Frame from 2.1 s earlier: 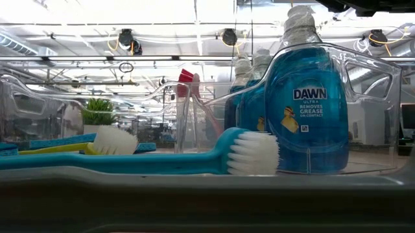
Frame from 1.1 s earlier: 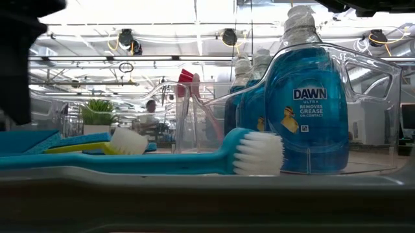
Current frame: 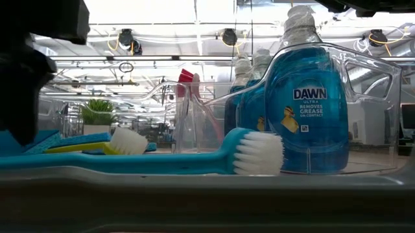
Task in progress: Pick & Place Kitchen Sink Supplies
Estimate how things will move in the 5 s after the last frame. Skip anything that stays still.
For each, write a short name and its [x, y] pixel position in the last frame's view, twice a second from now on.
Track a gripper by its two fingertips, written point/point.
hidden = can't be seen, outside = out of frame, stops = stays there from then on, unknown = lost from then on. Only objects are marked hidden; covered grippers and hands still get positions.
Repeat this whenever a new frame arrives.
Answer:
blue sponge: [25, 143] [23, 146] [23, 146] [32, 137] [71, 90] [110, 43] [117, 82] [123, 120] [127, 144] stops
robot's left gripper: [27, 153]/outside [41, 159]/outside [23, 194]/outside [14, 197]/[11, 200] outside [134, 50]/[135, 50] [121, 65]/[129, 64] [77, 61]/[91, 64] [10, 41]/[25, 30] outside outside

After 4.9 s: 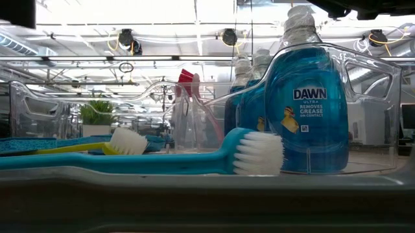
blue sponge: [16, 147] [17, 147] [18, 146] [21, 126] [84, 58] [123, 61] [145, 103] [171, 136] stops
yellow dish brush: [89, 146] [89, 146] [91, 146] [98, 146] [104, 147] stops
robot's left gripper: outside [1, 143]/outside [7, 155]/[5, 173] outside [95, 40]/[95, 40] [140, 46]/[142, 47] [130, 66]/[141, 71] [125, 9]/outside [79, 107]/[53, 107] [106, 153]/[81, 162] [99, 182]/[82, 194]

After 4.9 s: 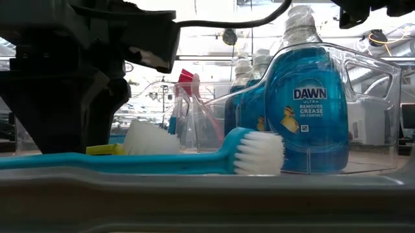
yellow dish brush: [104, 147] [111, 121] [157, 25] [207, 21] hidden hidden [211, 147] [211, 147] [211, 147] hidden hidden
robot's left gripper: [99, 179]/[78, 195] [99, 165]/[95, 167] [192, 7]/[194, 3] [223, 25]/[226, 23] [218, 58]/[223, 55] [235, 29]/[245, 18] [202, 33]/outside [165, 141]/[138, 124] [142, 183]/[122, 188] [145, 187]/[135, 196] [160, 145]/[159, 144]

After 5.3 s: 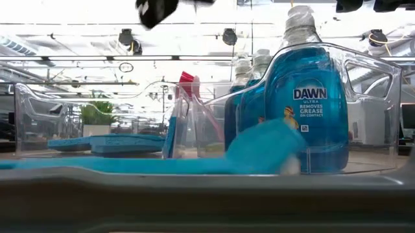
blue dish brush: [157, 159] [242, 154] [241, 154] [228, 154] [213, 153] [214, 152] [202, 112] [200, 31] [208, 19] [212, 61] [206, 92]
robot's left gripper: [209, 23]/[209, 23] [199, 26]/[198, 9] [180, 163]/[147, 140] [182, 185]/[154, 175] [170, 185]/[158, 196] [200, 171]/[198, 176] [194, 163]/[193, 164] [215, 20]/[216, 14] [228, 18]/[231, 16] [213, 58]/[217, 56] [226, 52]/[234, 40]

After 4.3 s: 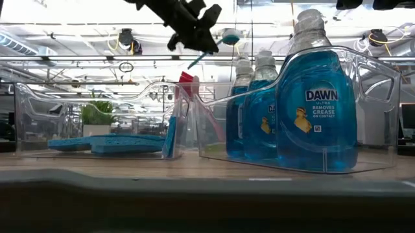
blue dish brush: [214, 48] [209, 79] [203, 111] [198, 142] stops
gray dish brush: [206, 204] [206, 204] [206, 204] [206, 204] [207, 221] [213, 201] [211, 177] [184, 108] hidden [217, 12] [207, 66]
robot's left gripper: [216, 50]/[219, 49] [213, 59]/[222, 52] [232, 29]/[234, 8] [179, 75]/[148, 43] [79, 207]/outside outside outside [90, 144]/[78, 145] outside outside [213, 71]/[218, 68]

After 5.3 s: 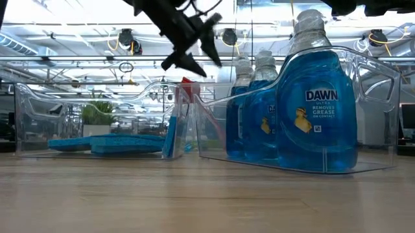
robot's left gripper: [209, 77]/[221, 68] [165, 23]/outside [113, 30]/[88, 3] [85, 32]/[46, 5] [82, 31]/[42, 7] stops
robot's right gripper: outside outside outside outside [379, 1]/[357, 13] [359, 28]/[342, 37] stops

